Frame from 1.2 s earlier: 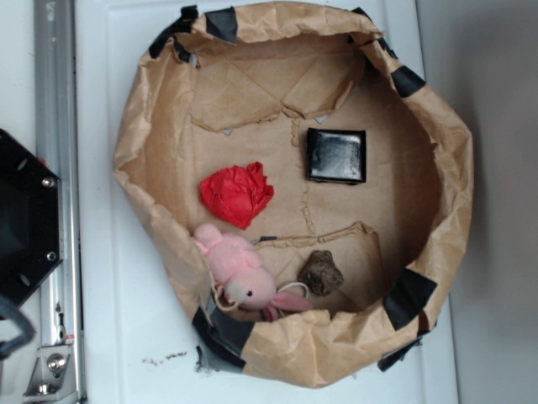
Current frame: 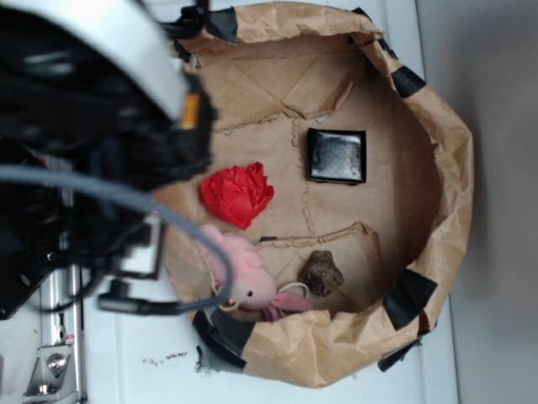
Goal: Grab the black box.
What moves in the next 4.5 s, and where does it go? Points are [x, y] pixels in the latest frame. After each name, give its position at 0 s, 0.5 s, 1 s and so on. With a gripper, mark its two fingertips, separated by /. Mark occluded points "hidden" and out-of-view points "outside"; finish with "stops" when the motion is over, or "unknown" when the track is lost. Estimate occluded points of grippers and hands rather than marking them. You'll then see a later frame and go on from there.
crumpled red paper: [236, 194] [236, 194] [236, 194] [236, 194] [238, 194] [241, 192] [242, 191] [227, 199] [211, 207] [212, 206]
brown rock: [321, 273] [321, 273] [321, 273] [321, 273] [321, 270] [317, 263] [298, 252] [283, 258] [276, 268] [276, 268]
robot gripper: [200, 123]/[71, 126] [248, 112]/[139, 112] [300, 127]/[205, 127] [353, 142]/[271, 141] [380, 150]/[308, 148] [368, 148]/[300, 145] [356, 154]/[296, 145] [338, 154]/[275, 144] [329, 148]/[259, 138] [340, 138]/[265, 131]

